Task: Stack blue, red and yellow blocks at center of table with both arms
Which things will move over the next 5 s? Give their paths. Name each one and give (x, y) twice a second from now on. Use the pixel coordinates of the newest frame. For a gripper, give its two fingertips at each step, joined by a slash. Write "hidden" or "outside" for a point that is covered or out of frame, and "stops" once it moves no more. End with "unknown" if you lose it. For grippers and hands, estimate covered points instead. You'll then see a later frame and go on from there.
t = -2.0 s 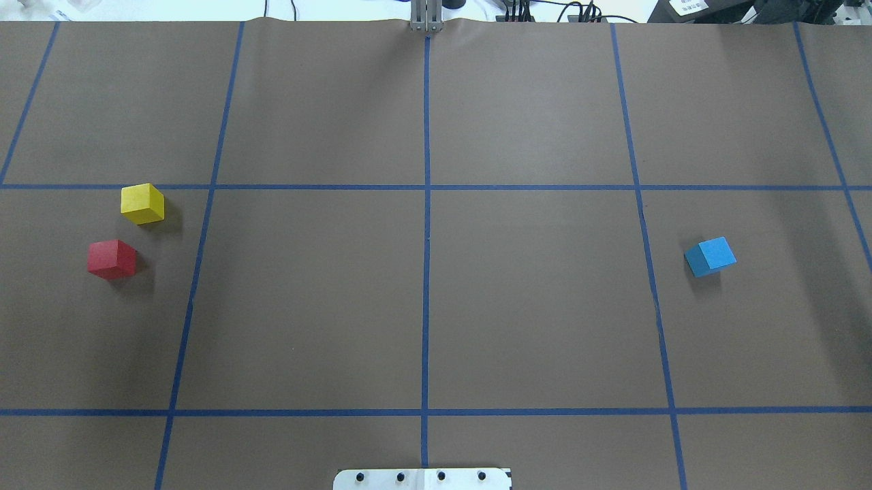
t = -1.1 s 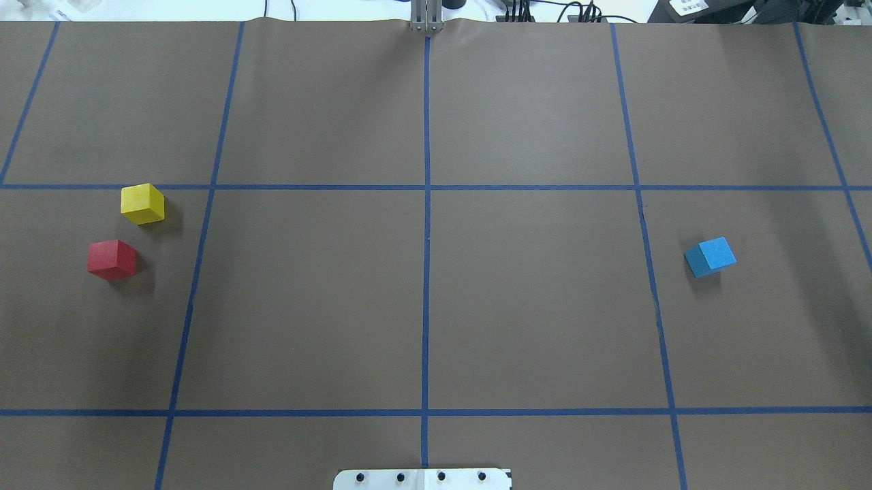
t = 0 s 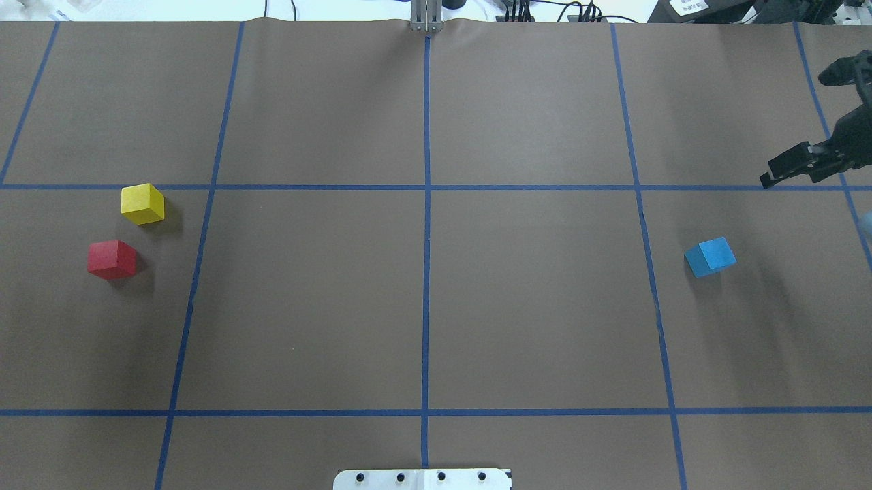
blue block: (710, 257) (710, 257) (710, 257) (710, 257) (710, 250) (657, 197) (532, 160) (456, 164) (431, 185) (419, 205) (417, 208)
robot's right gripper: (766, 183)/(811, 177) (711, 221)/(753, 216) (692, 248)/(734, 242) (691, 265)/(730, 258) (698, 262)/(722, 258) (646, 200)/(673, 198) (516, 167)/(544, 163) (441, 175)/(470, 171) (414, 197)/(443, 194) (399, 204)/(441, 203) (414, 182)/(464, 184)

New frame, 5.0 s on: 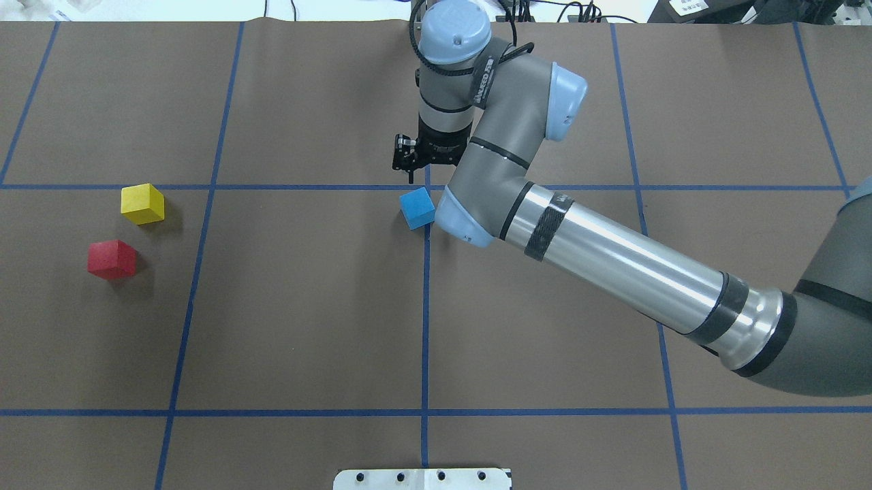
red block: (112, 260) (112, 260) (112, 260) (112, 260) (113, 260) (124, 257) (181, 238) (253, 214) (360, 189) (415, 188) (416, 190)
robot's left gripper: outside outside/(28, 160) (55, 232)/(110, 222) (85, 261)/(138, 252) (89, 266)/(140, 258) (105, 265)/(136, 260) (133, 248)/(166, 242) (240, 220)/(273, 212) (353, 189)/(383, 180) (403, 199)/(432, 190) (408, 200)/(436, 191)
robot's right gripper: (414, 182)/(465, 184) (502, 124)/(555, 126) (583, 98)/(636, 98) (595, 95)/(649, 96) (599, 96)/(652, 97) (604, 100)/(657, 101) (611, 103)/(663, 104) (623, 108)/(676, 108) stops

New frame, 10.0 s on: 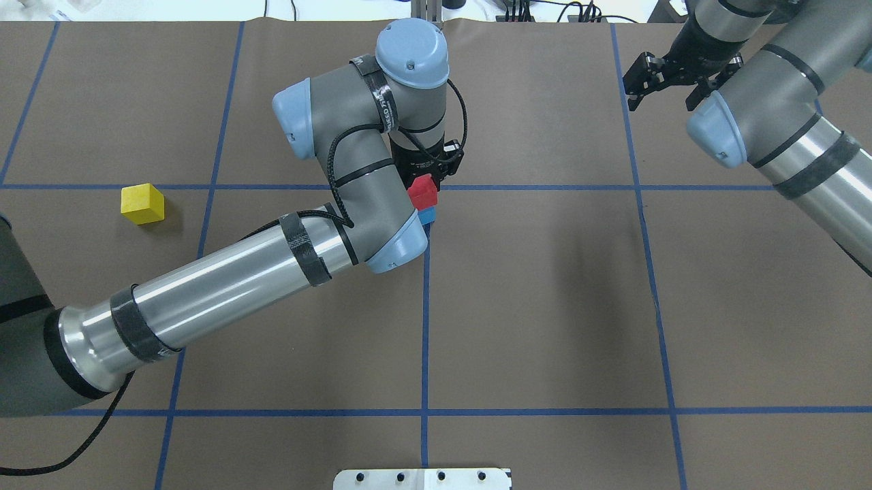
yellow block: (142, 204) (142, 204) (142, 204) (142, 204) (142, 204) (142, 204) (142, 204) (142, 204) (141, 205) (144, 205) (197, 173)
robot's left gripper: (406, 199)/(433, 190) (397, 199)/(444, 182) (392, 179)/(442, 161) (277, 175)/(334, 164) (160, 188)/(217, 184) (114, 194)/(169, 191) (116, 188)/(167, 184) (119, 189)/(169, 186) (120, 197)/(169, 194) (130, 206)/(159, 204) (155, 184)/(187, 181)

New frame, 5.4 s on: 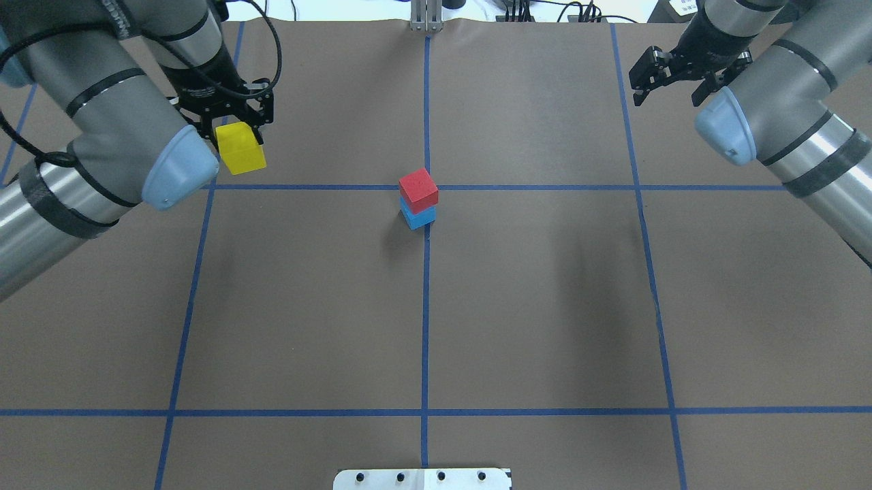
yellow block: (240, 147) (366, 140) (416, 148) (418, 162) (416, 171) stops
robot's left gripper: (226, 149)/(260, 143) (364, 139)/(395, 127) (402, 156)/(431, 145) (402, 176)/(430, 165) (402, 178)/(429, 166) (399, 175)/(427, 163) (394, 173)/(425, 159) (389, 171)/(437, 148) (297, 154)/(356, 141) (44, 154)/(105, 162) outside
robot's right gripper: (637, 103)/(691, 103) (636, 102)/(690, 101) (636, 101)/(689, 101) (636, 101)/(690, 101) (636, 101)/(689, 101) (636, 101)/(690, 101) (636, 100)/(690, 100) (638, 99)/(691, 99) (670, 88)/(723, 86) (783, 100)/(836, 96) outside

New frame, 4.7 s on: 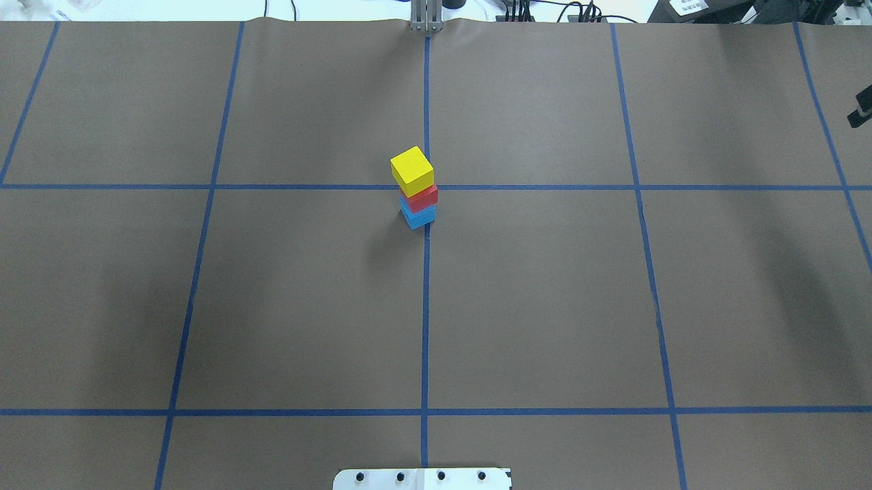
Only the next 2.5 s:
robot's left gripper: outside/(2, 175) outside outside outside outside outside
robot's right gripper: (846, 120)/outside outside outside outside outside outside

